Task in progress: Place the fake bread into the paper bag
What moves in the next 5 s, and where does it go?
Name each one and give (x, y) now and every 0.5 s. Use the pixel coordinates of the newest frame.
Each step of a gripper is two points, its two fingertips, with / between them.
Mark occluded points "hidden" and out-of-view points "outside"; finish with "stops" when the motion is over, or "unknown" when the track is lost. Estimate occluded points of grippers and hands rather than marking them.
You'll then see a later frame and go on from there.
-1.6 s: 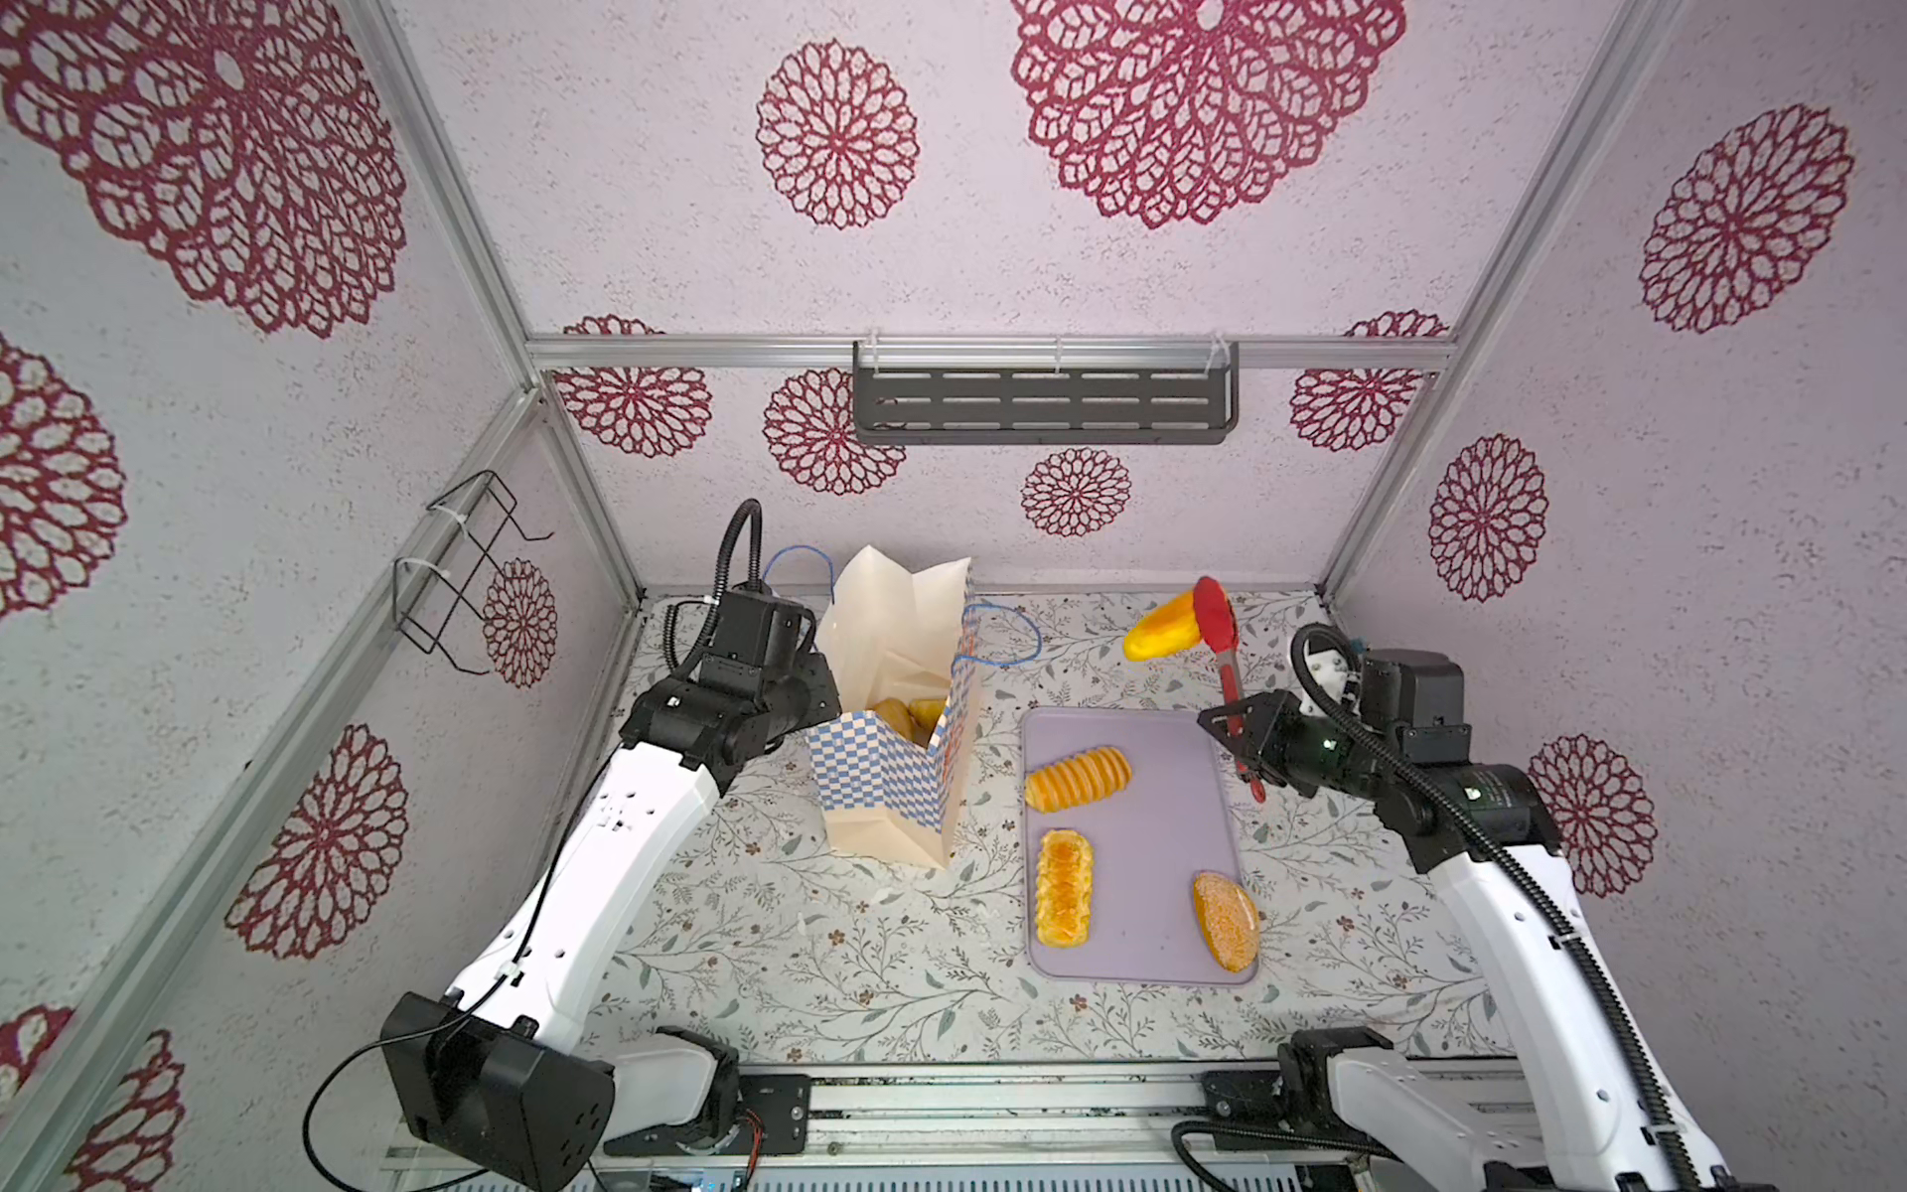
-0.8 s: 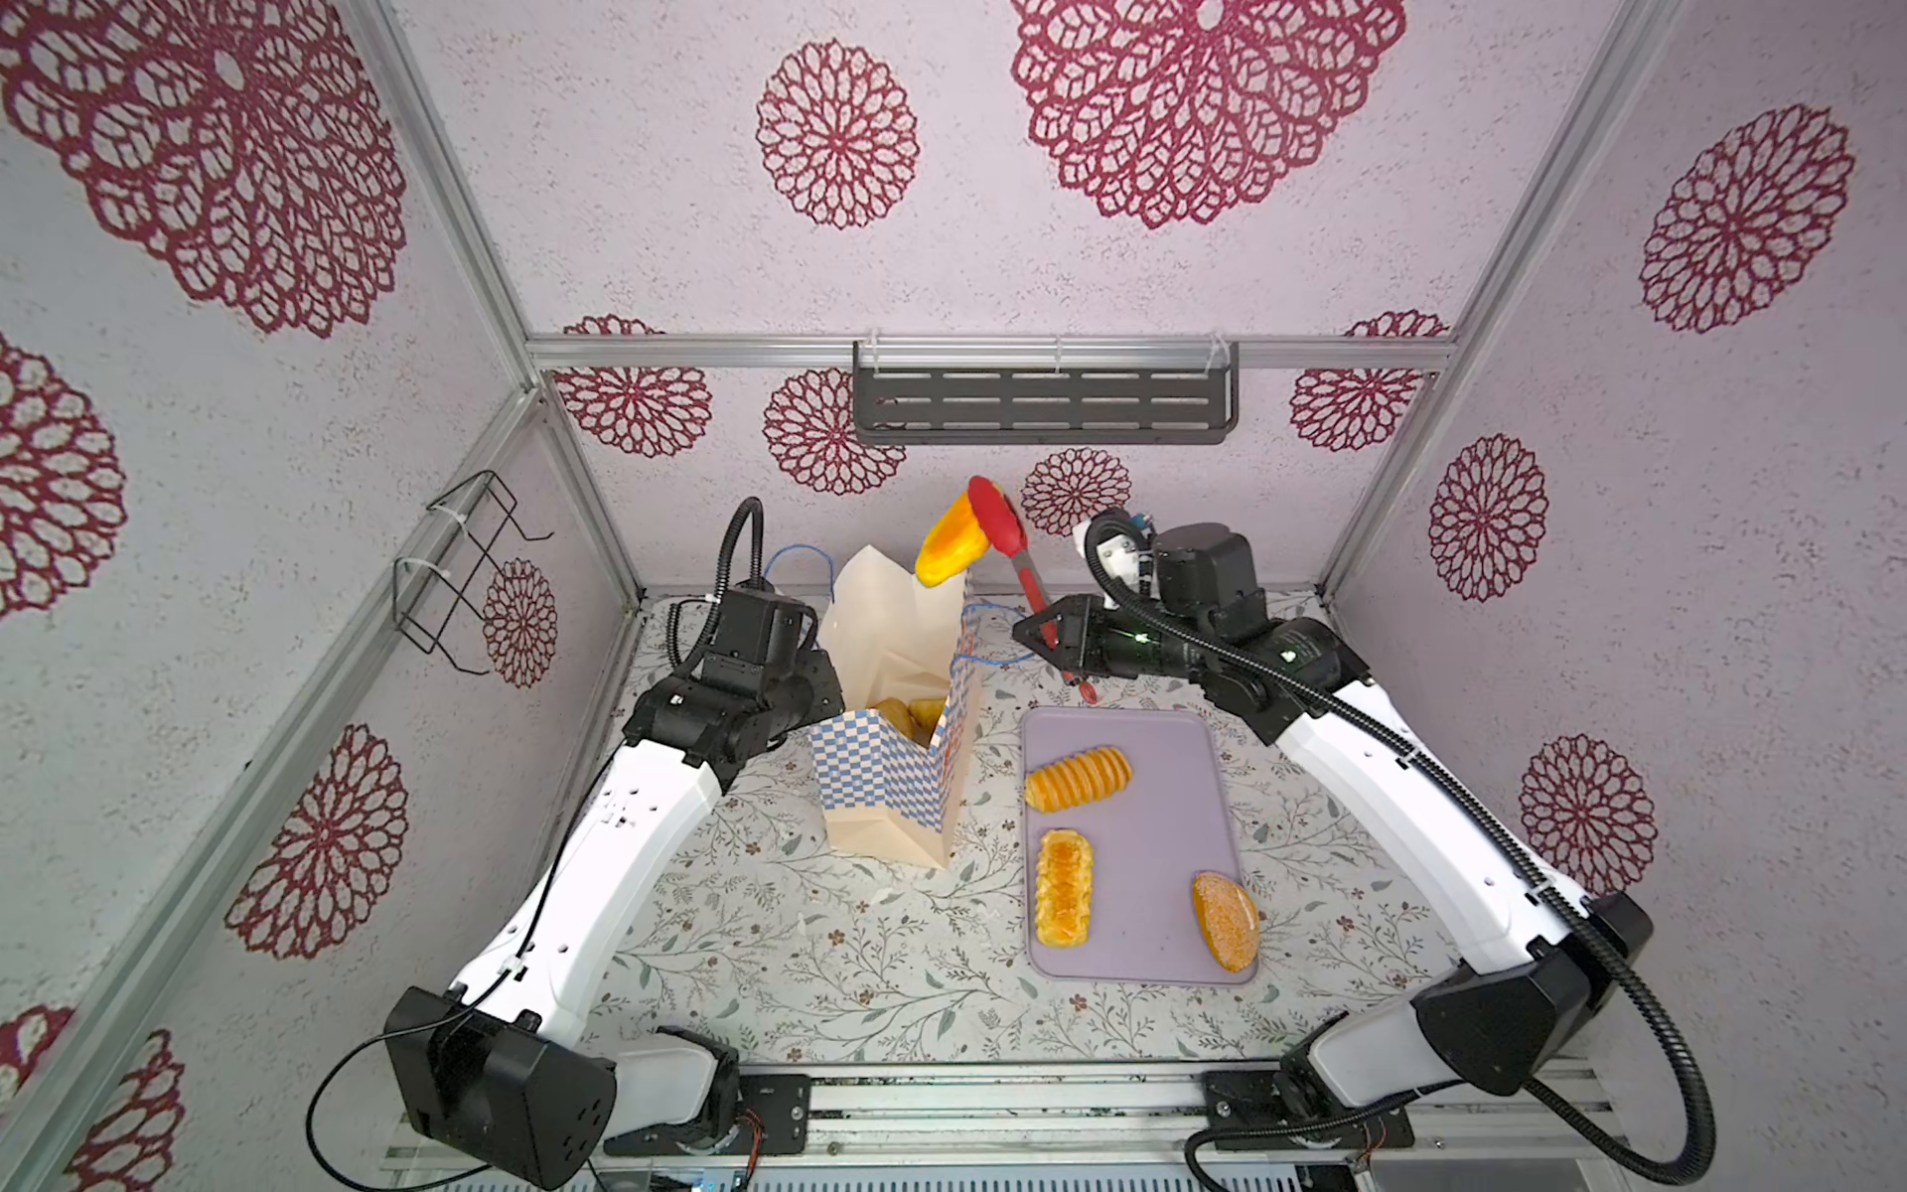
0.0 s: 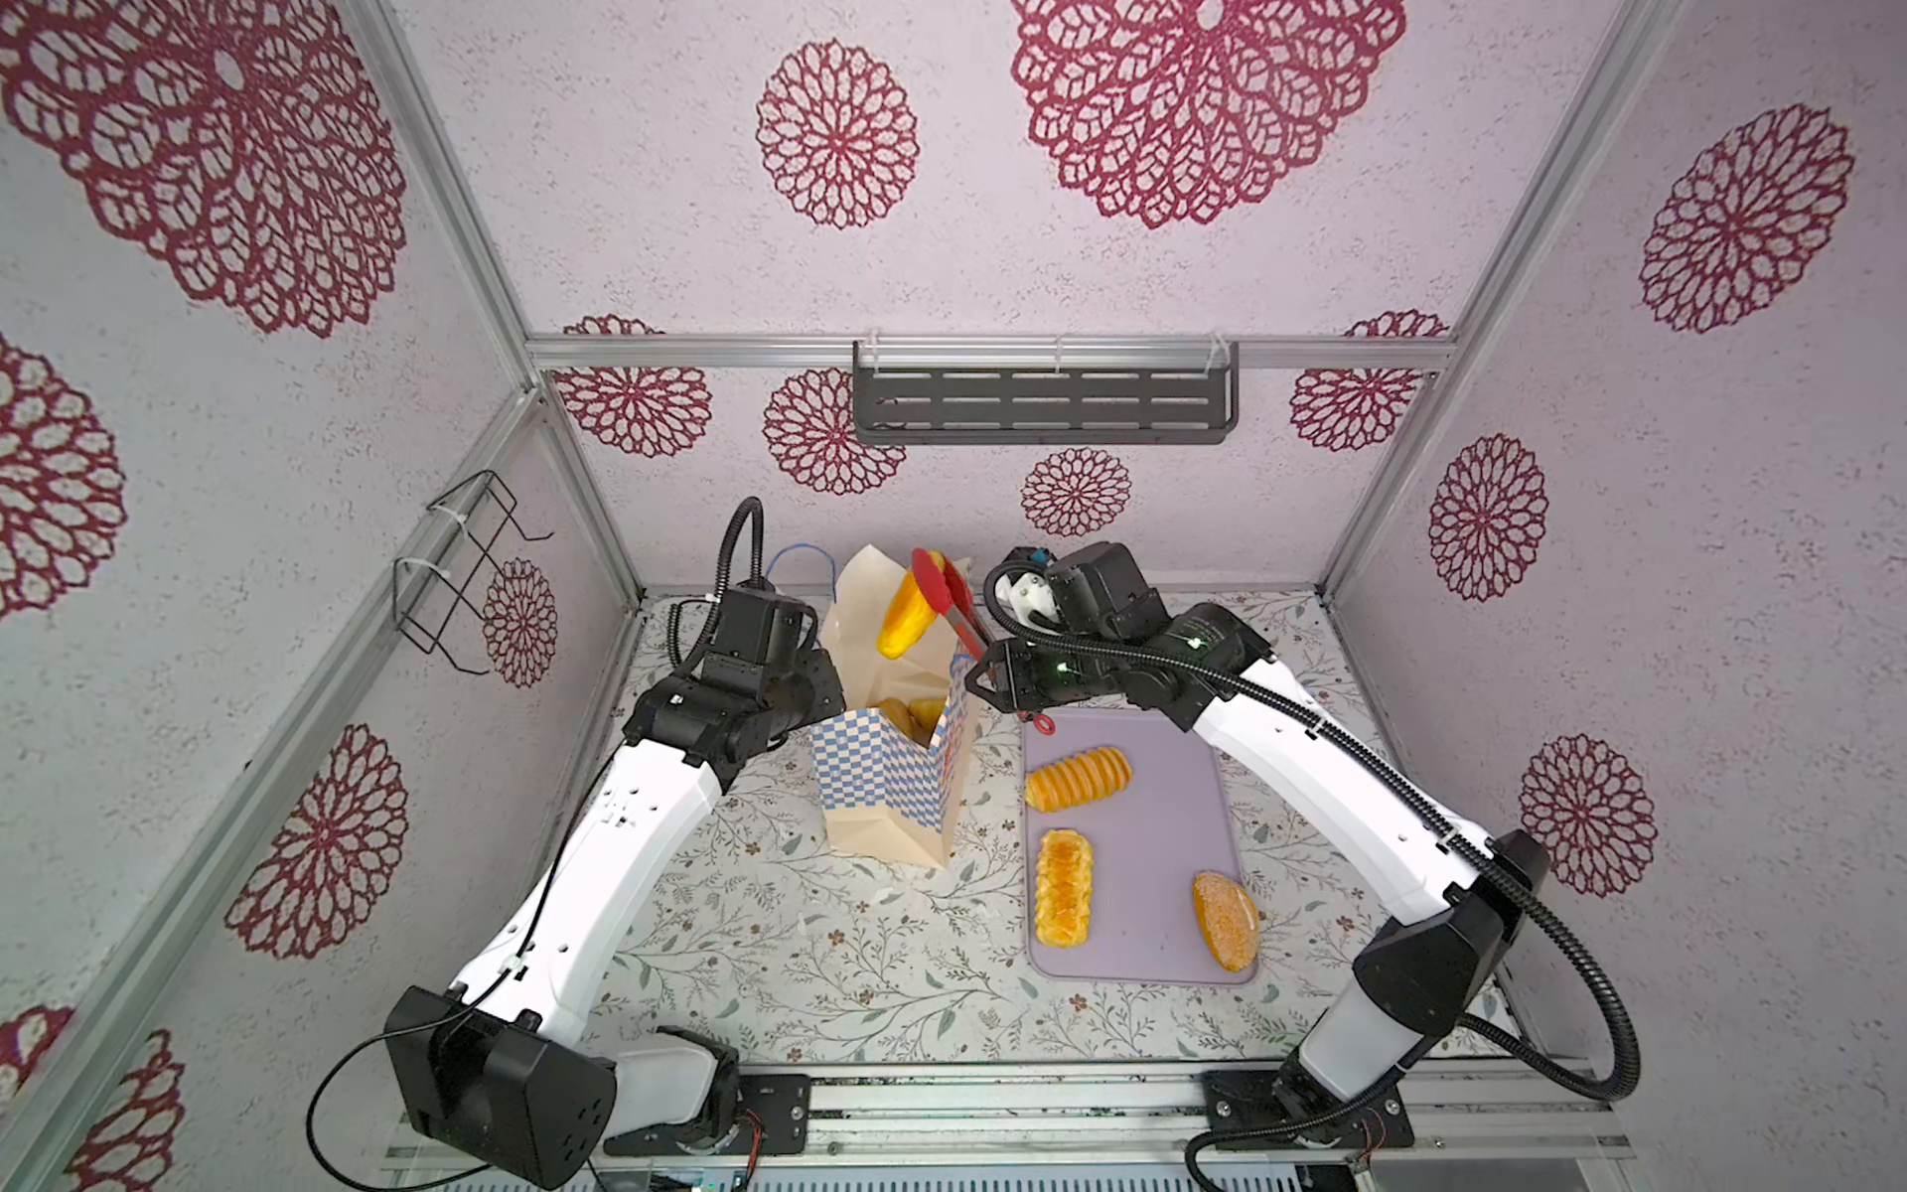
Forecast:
smooth yellow bread: (909, 608) (917, 661) (924, 706) stops
rectangular yellow pastry: (1061, 888) (1061, 888) (1061, 888) (1061, 888) (1061, 888) (1061, 888) (1058, 885) (1063, 849) (1085, 771) (1082, 653) (1007, 627)
red tongs: (977, 635) (1011, 616) (1054, 619) (1156, 772) (1153, 903) (1136, 931) (1127, 927) (1137, 899) (1155, 833) (1147, 727) (1073, 696)
robot's right gripper: (969, 681)/(992, 678) (965, 681)/(994, 677) (1048, 652)/(1079, 649) (1134, 816)/(1166, 817) (1144, 953)/(1178, 958) (1130, 981)/(1163, 989) (1121, 972)/(1148, 977) (1140, 953)/(1157, 956) (1160, 893)/(1177, 896) (1145, 744)/(1161, 747) (998, 665)/(1013, 665)

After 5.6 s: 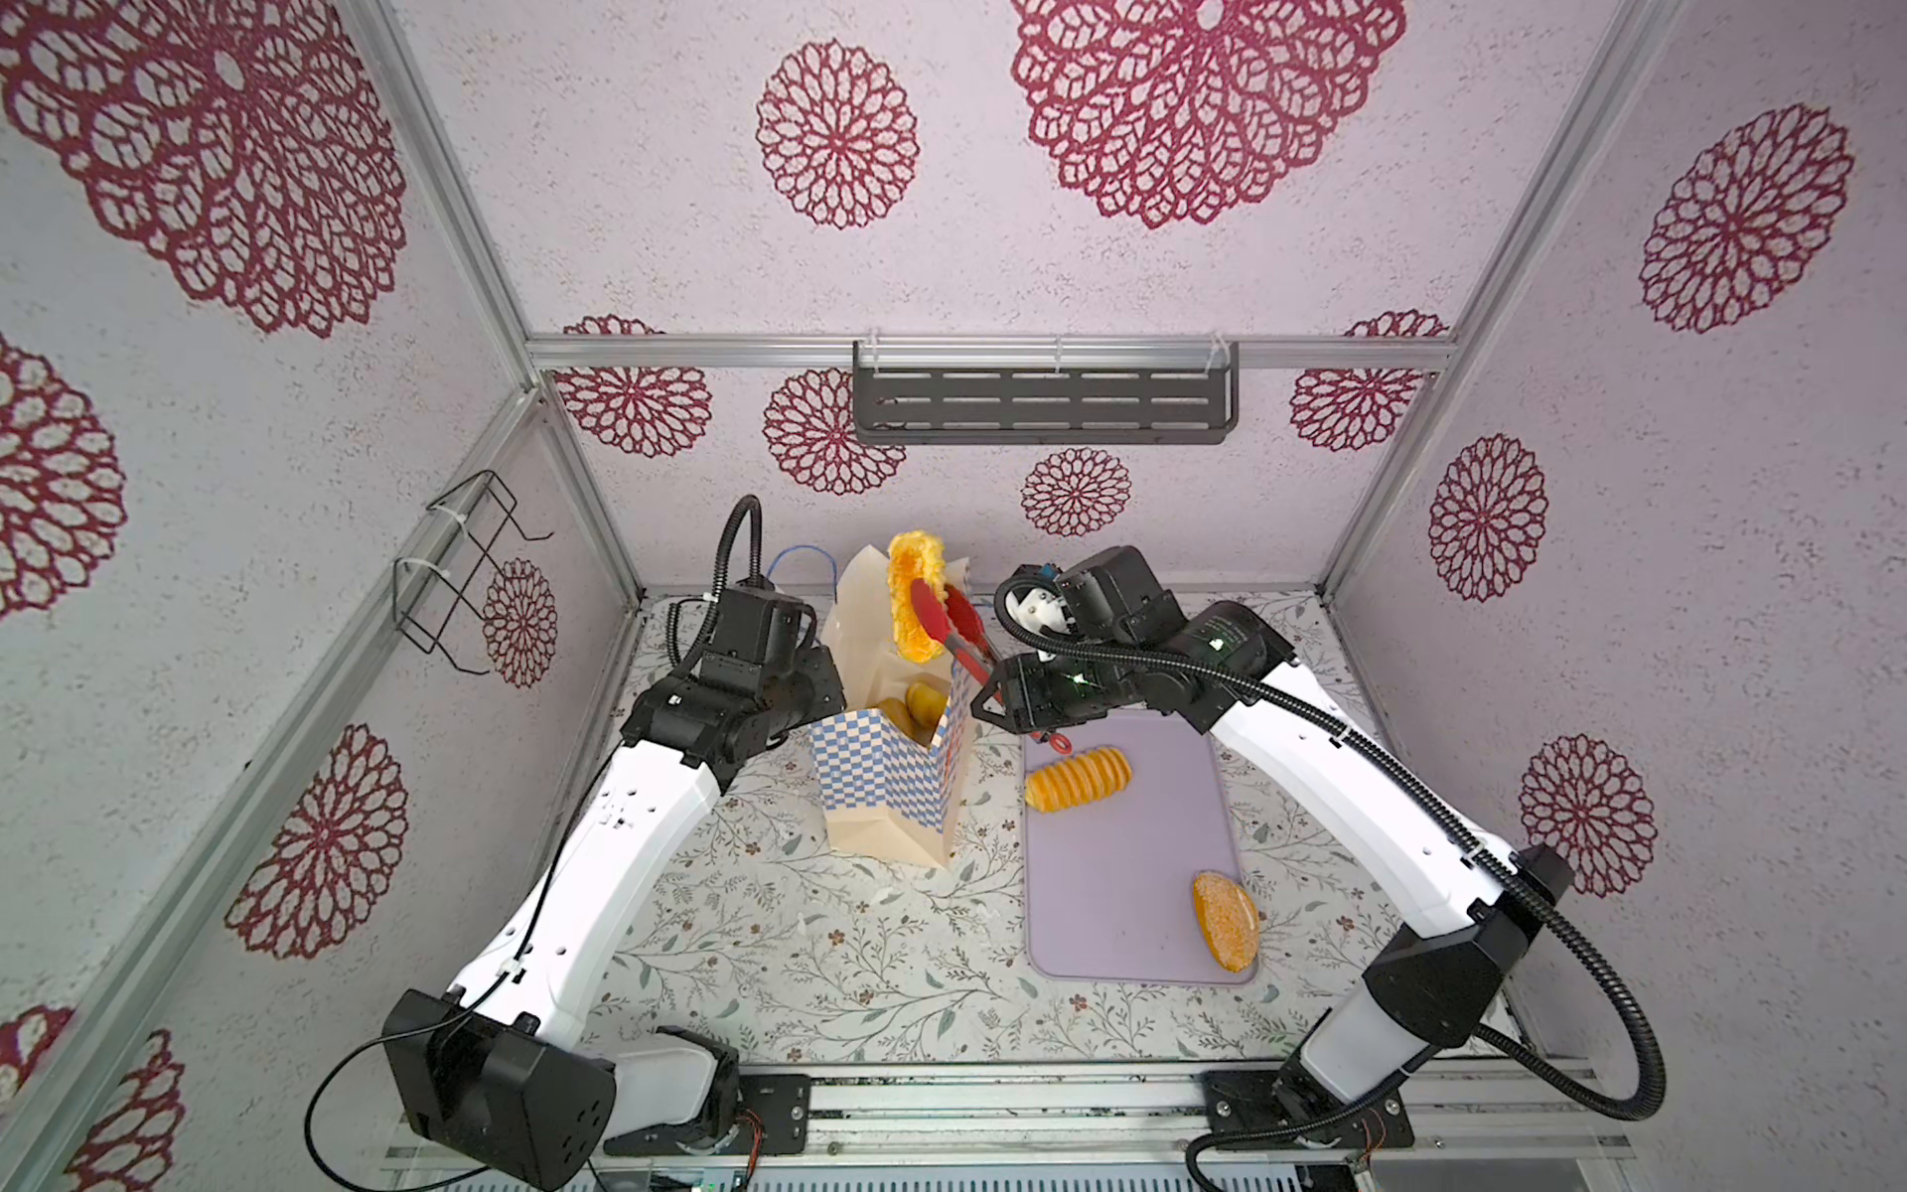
rectangular yellow pastry: (918, 596) (918, 727) stops
ridged spiral bread: (1076, 778) (1076, 778) (1076, 778) (1075, 778) (1073, 778) (1075, 780) (1076, 781) (1072, 777) (1068, 770) (1073, 756) (1080, 707)
red tongs: (983, 659) (989, 647) (1207, 665) (1165, 817) (1150, 819) (1142, 819) (1141, 819) (1135, 816) (1133, 811) (1139, 800) (1151, 760)
robot's right gripper: (975, 708)/(1004, 705) (980, 695)/(1010, 692) (1171, 711)/(1201, 719) (1134, 846)/(1158, 864) (1123, 846)/(1145, 867) (1117, 846)/(1140, 867) (1116, 848)/(1140, 870) (1109, 843)/(1131, 864) (1107, 839)/(1123, 855) (1121, 840)/(1132, 851) (1145, 813)/(1157, 823)

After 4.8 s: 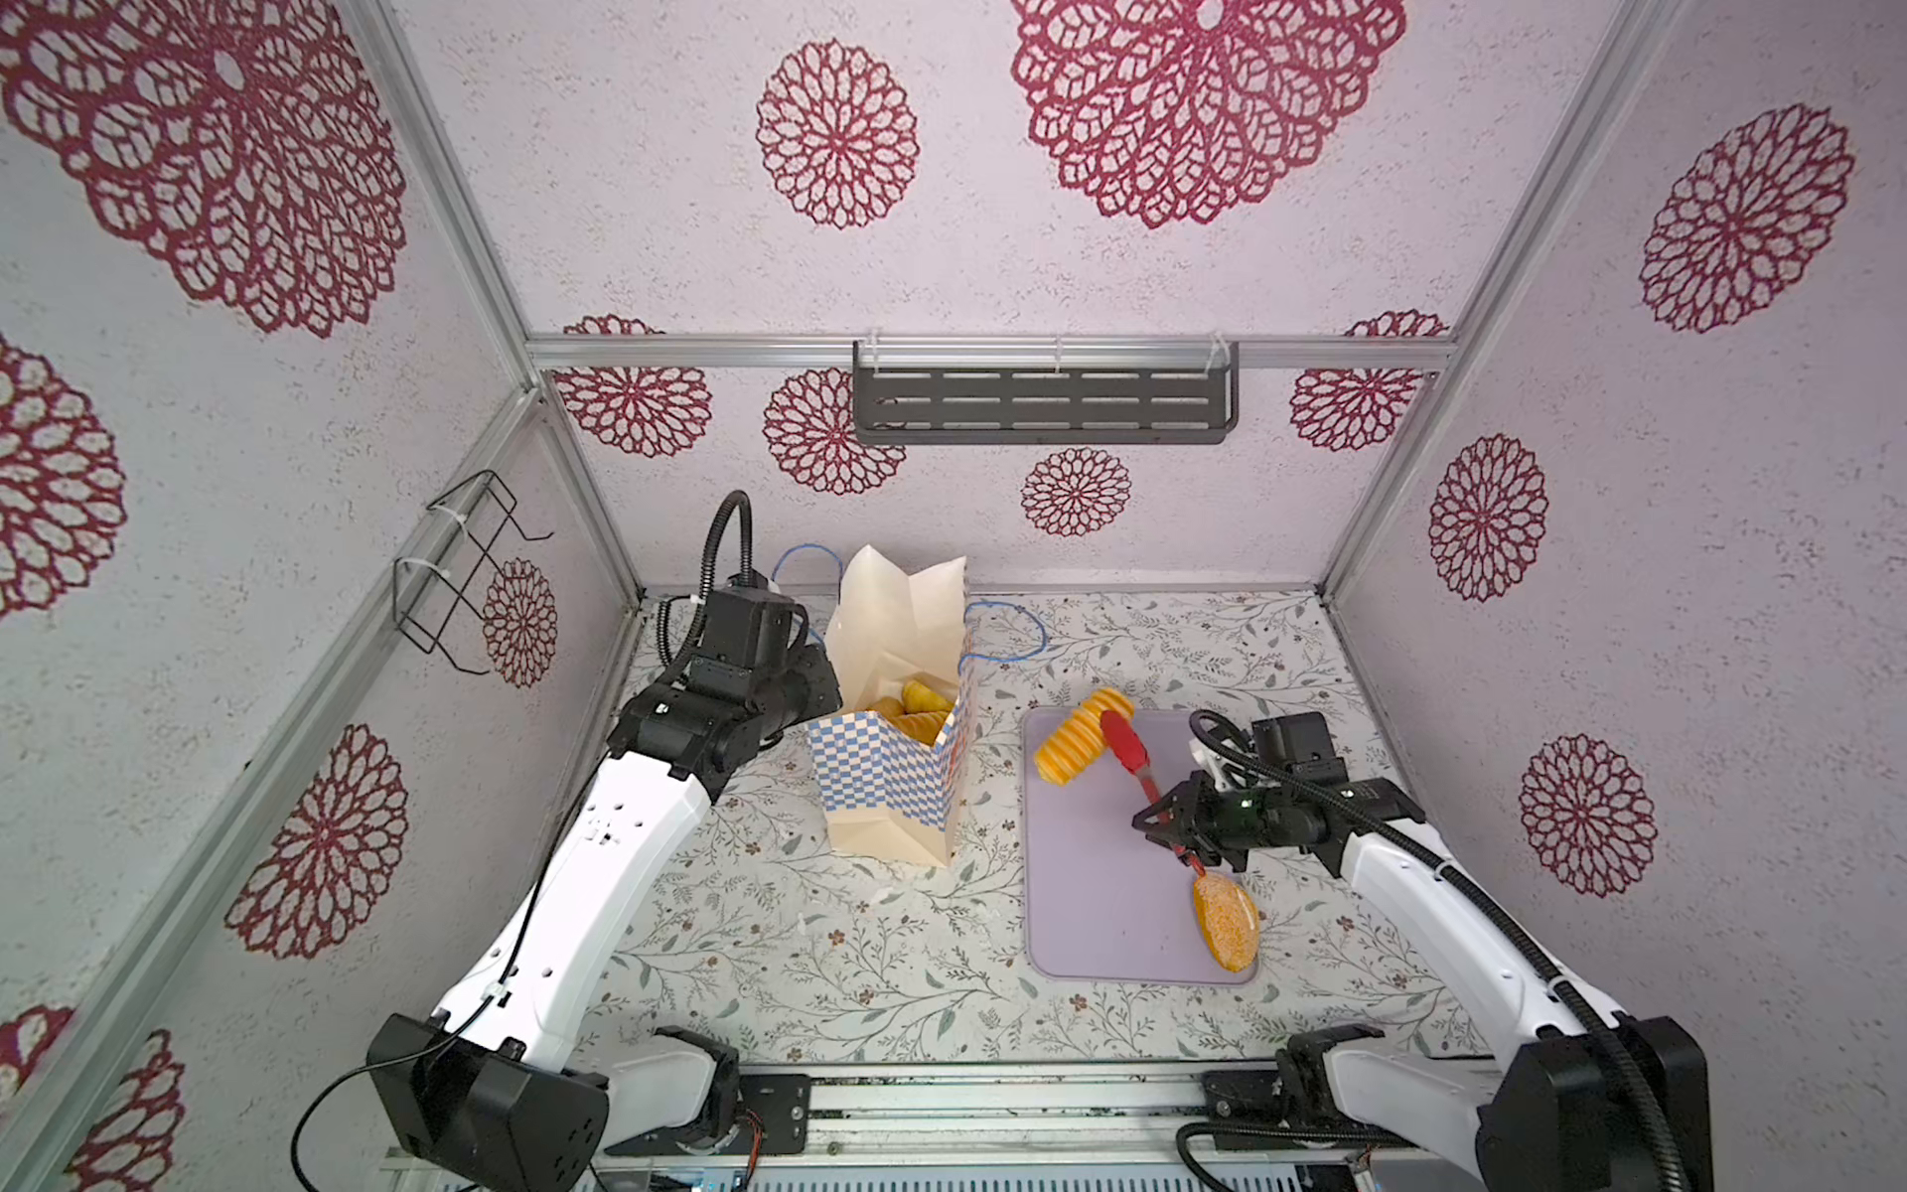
ridged spiral bread: (1082, 736) (1076, 664) (1071, 591) (1027, 542) (941, 592) (927, 671) (927, 690) stops
red tongs: (1150, 784) (1151, 724) (1152, 665) (1117, 621) (1034, 650) (1029, 660) (1096, 660) (1174, 718) (1245, 861) (1257, 912) (1259, 928)
robot's right gripper: (1135, 822)/(1146, 832) (1164, 770)/(1177, 778) (1185, 706)/(1198, 712) (1099, 670)/(1111, 673) (1019, 704)/(1034, 705) (1014, 711)/(1039, 711) (1032, 690)/(1057, 689) (1160, 768)/(1188, 772) (1222, 904)/(1254, 908) (1235, 953)/(1271, 961) (1247, 964)/(1285, 978)

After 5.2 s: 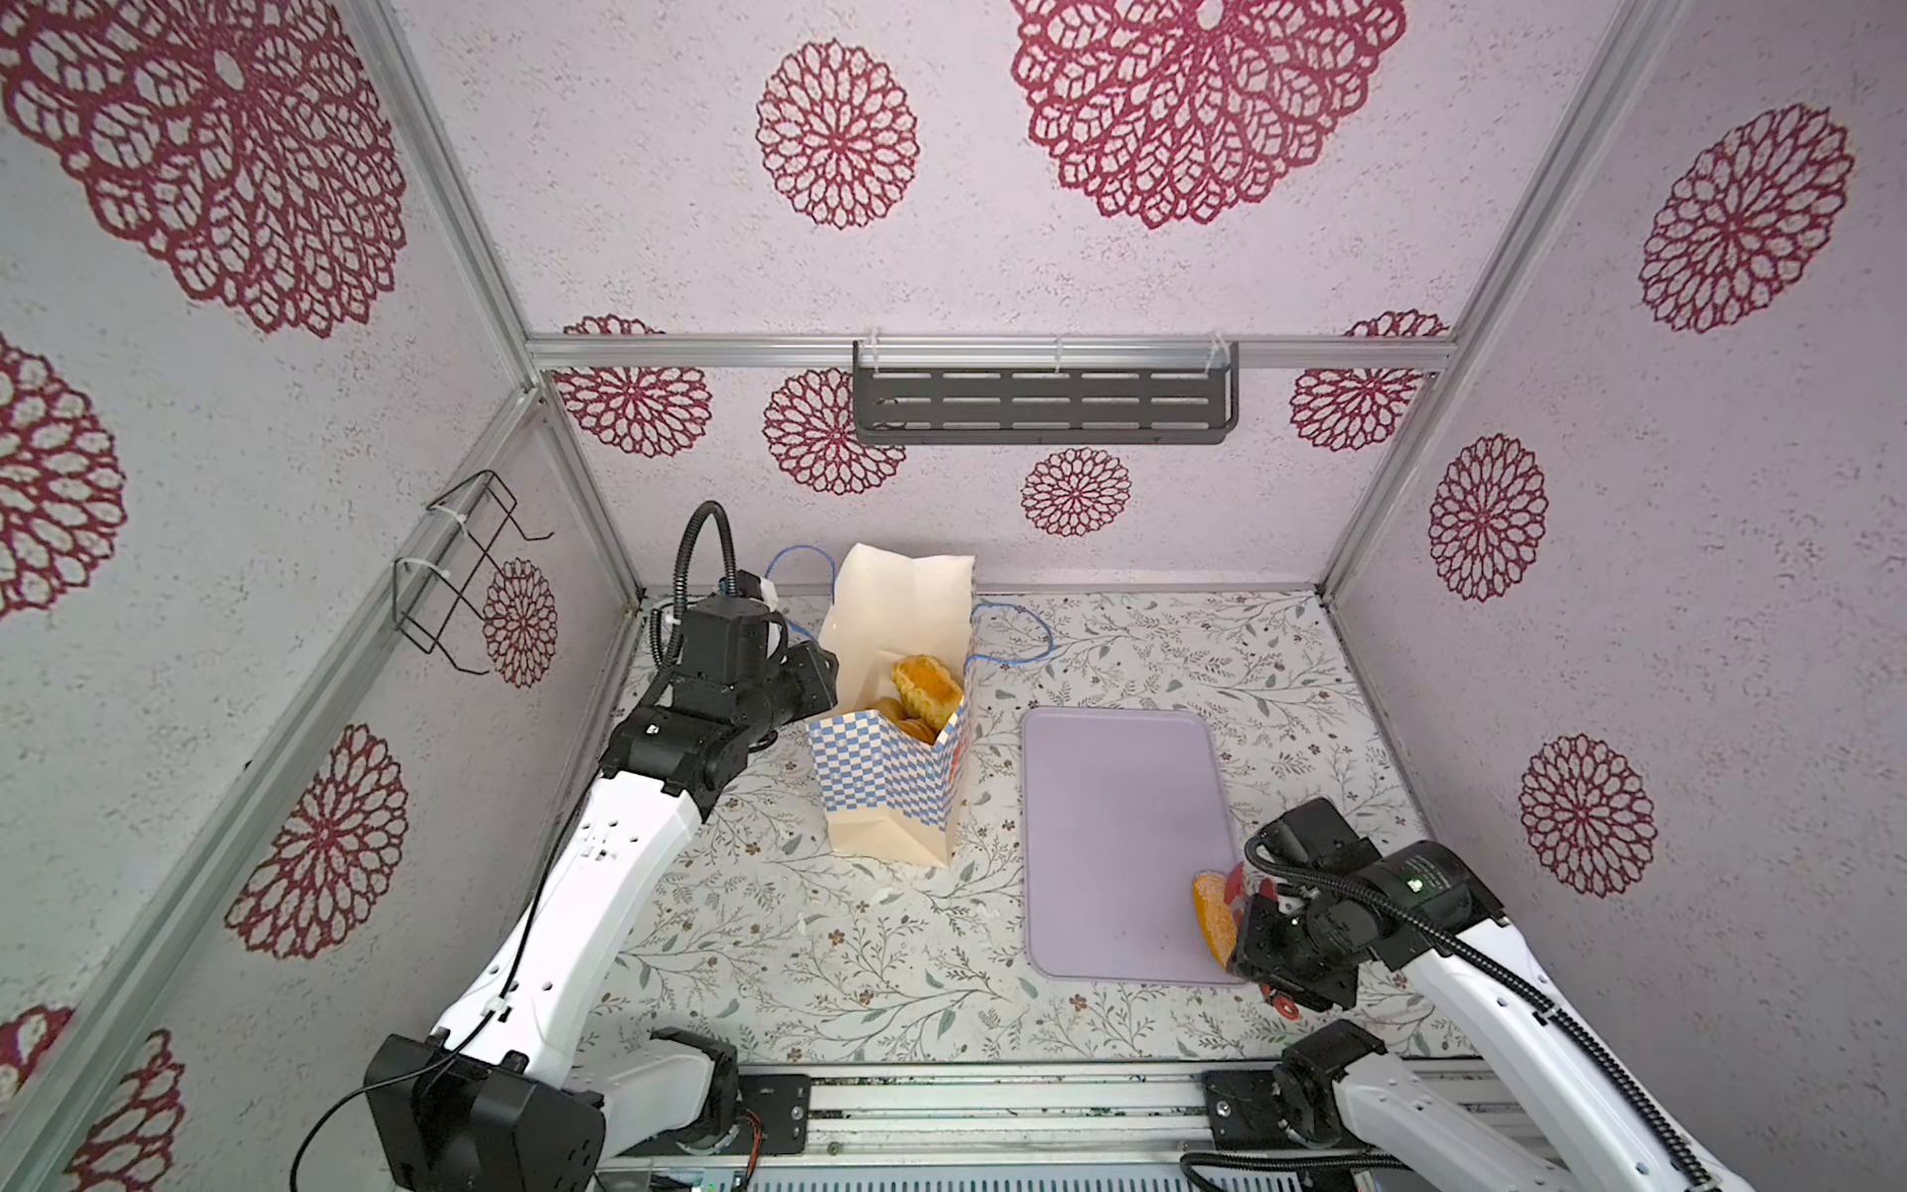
oval golden bread: (1219, 918) (1198, 909) (1156, 879) (1162, 879) (1165, 882) (1156, 865) (1146, 846) (1147, 846) (1150, 849) (1150, 844) (1129, 812)
red tongs: (1260, 936) (1243, 945) (1198, 882) (1223, 910) (1214, 964) (1208, 930) (1202, 883) (1198, 861) (1194, 848) (1184, 862) (1170, 841)
robot's right gripper: (1231, 968)/(1267, 985) (1206, 969)/(1232, 987) (1164, 904)/(1188, 919) (1186, 931)/(1211, 948) (1188, 1002)/(1212, 1016) (1209, 994)/(1237, 1004) (1189, 923)/(1214, 930) (1190, 854)/(1219, 861) (1176, 887)/(1215, 893) (1169, 907)/(1208, 915) (1170, 893)/(1196, 898)

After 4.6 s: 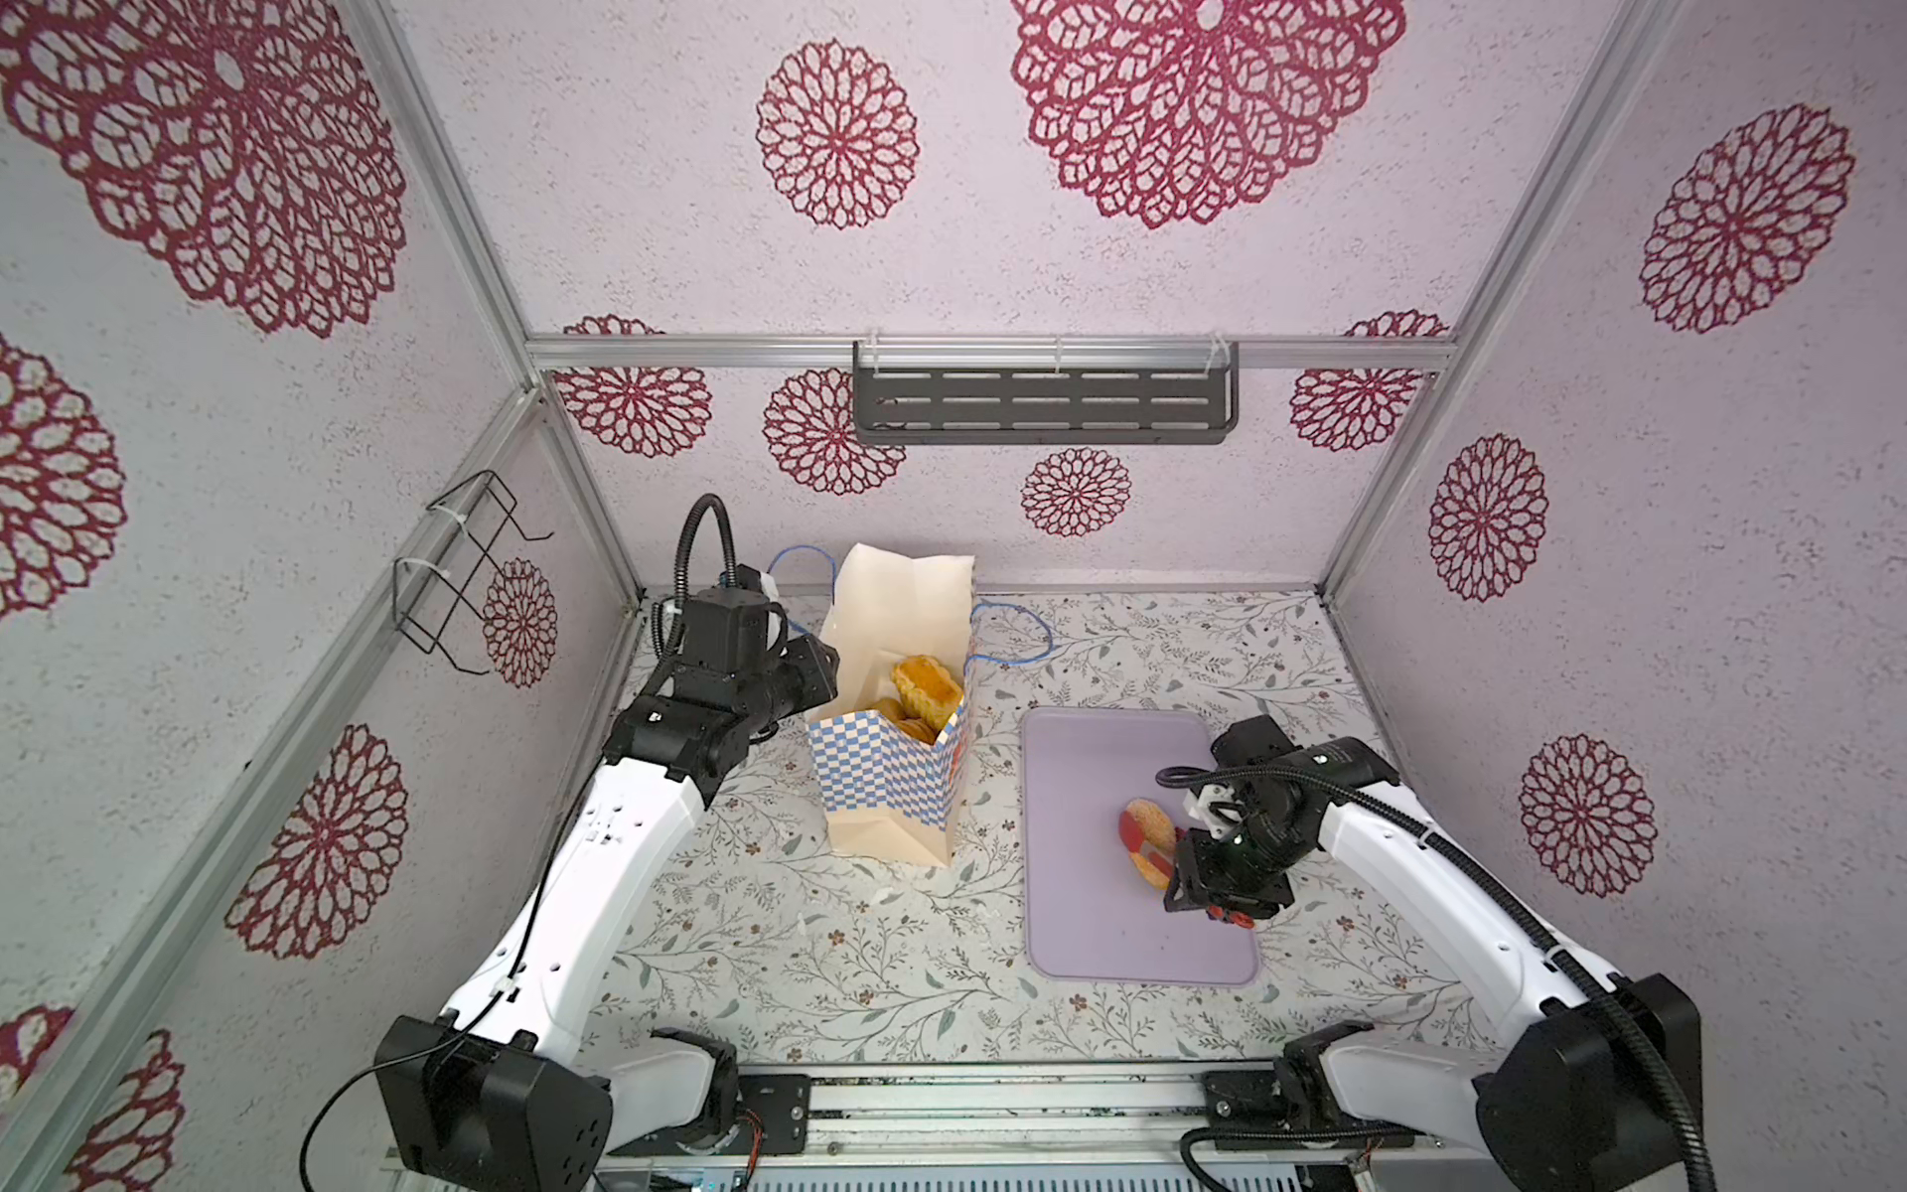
oval golden bread: (1150, 843) (1126, 808) (1126, 590) (949, 532) (903, 608) (879, 691) stops
red tongs: (1183, 864) (1168, 837) (1177, 659) (1008, 600) (965, 638) (1044, 622) (1287, 615) (1275, 676) (1270, 719) stops
robot's left gripper: (814, 666)/(838, 656) (800, 668)/(837, 654) (766, 661)/(825, 637) (716, 705)/(790, 665) (706, 741)/(777, 696) (697, 739)/(769, 693) (681, 733)/(755, 689) (684, 738)/(758, 701) (674, 732)/(749, 697) (672, 722)/(751, 691) (651, 736)/(731, 705)
robot's right gripper: (1168, 907)/(1207, 914) (1169, 884)/(1195, 889) (1169, 713)/(1188, 718) (989, 656)/(1009, 656) (956, 693)/(992, 685) (1011, 652)/(1045, 648) (1267, 676)/(1303, 693) (1261, 710)/(1299, 720) (1242, 740)/(1306, 753) (1270, 707)/(1344, 727) (1342, 668)/(1423, 706)

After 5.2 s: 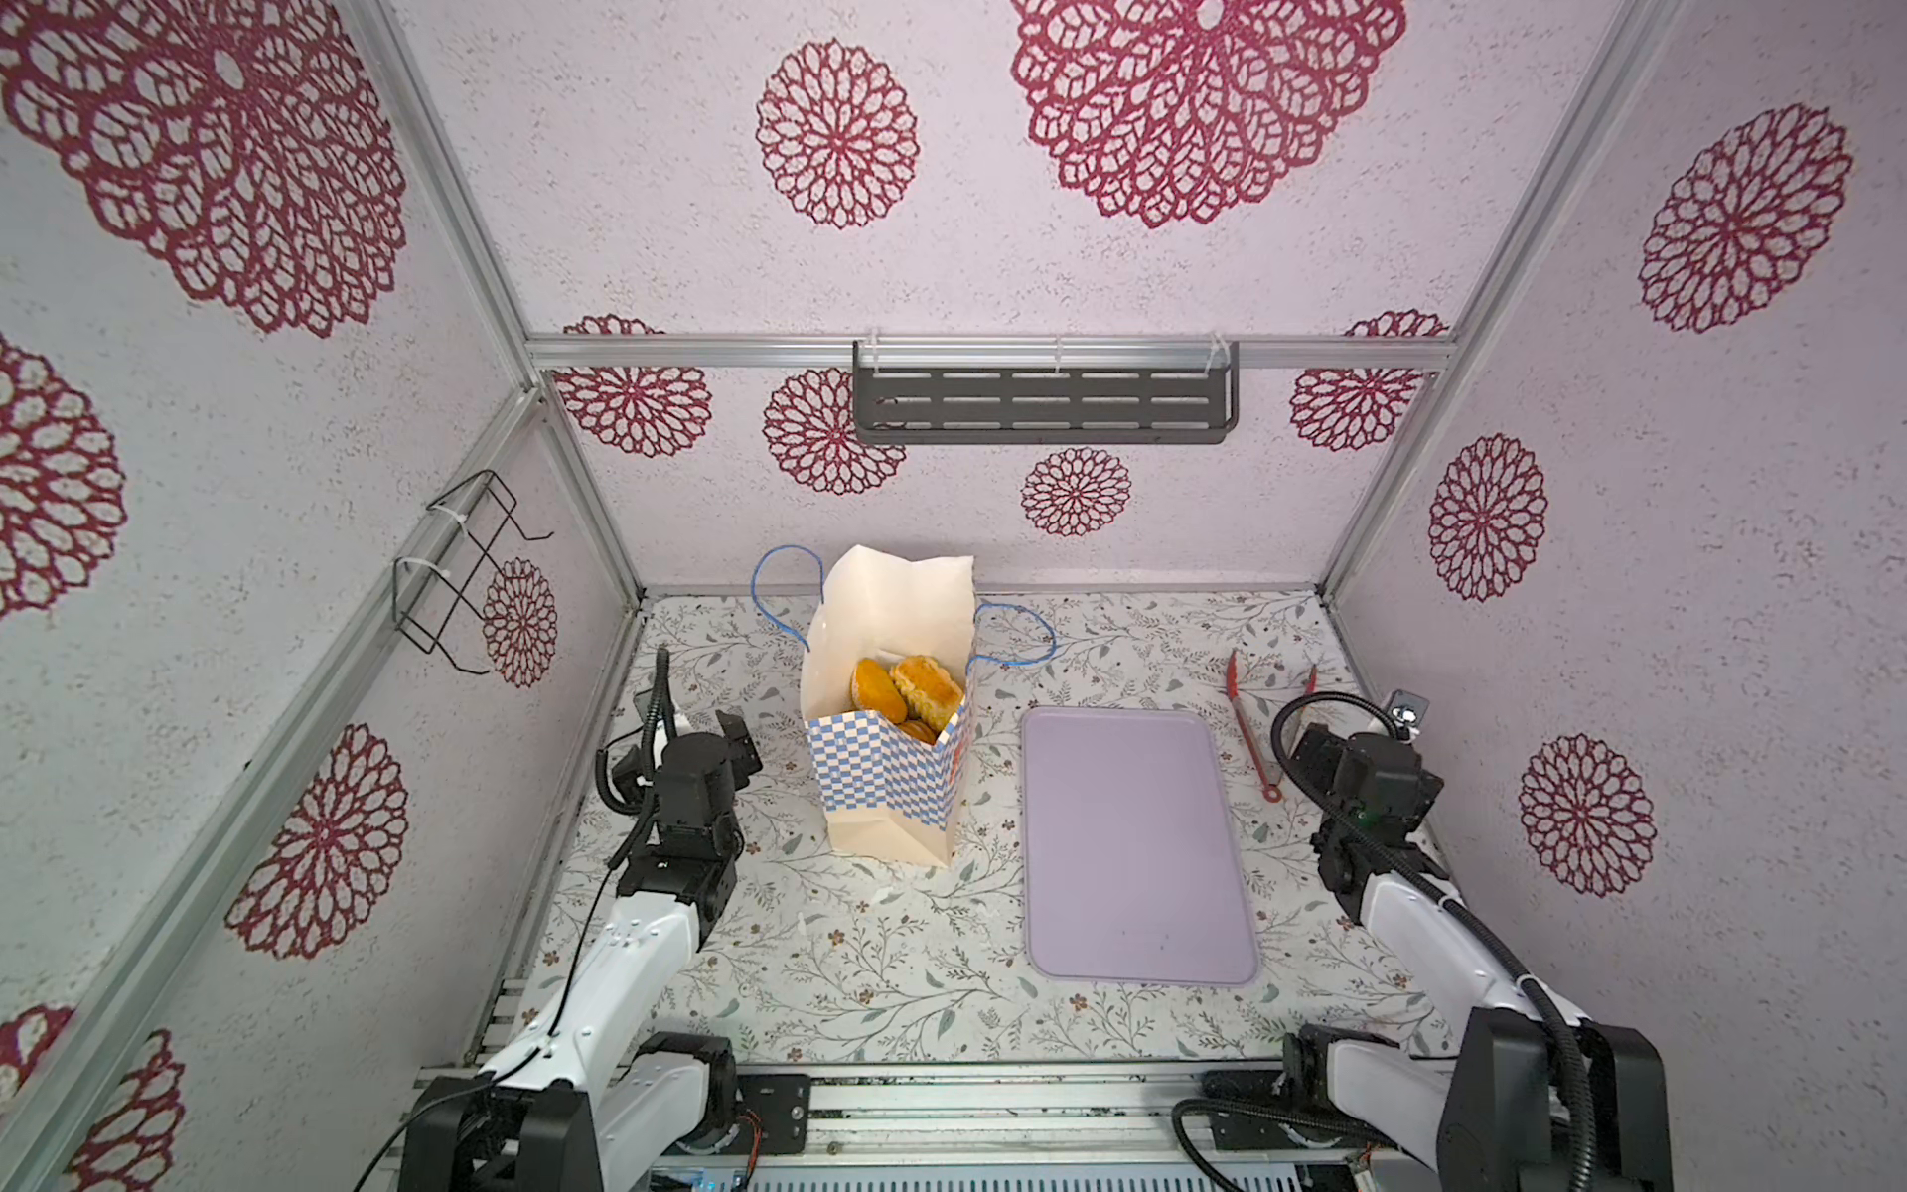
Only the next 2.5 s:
robot's right gripper: (1324, 728)/(1406, 764) (1295, 764)/(1374, 793) (1264, 761)/(1346, 780) (1245, 758)/(1322, 774) stops

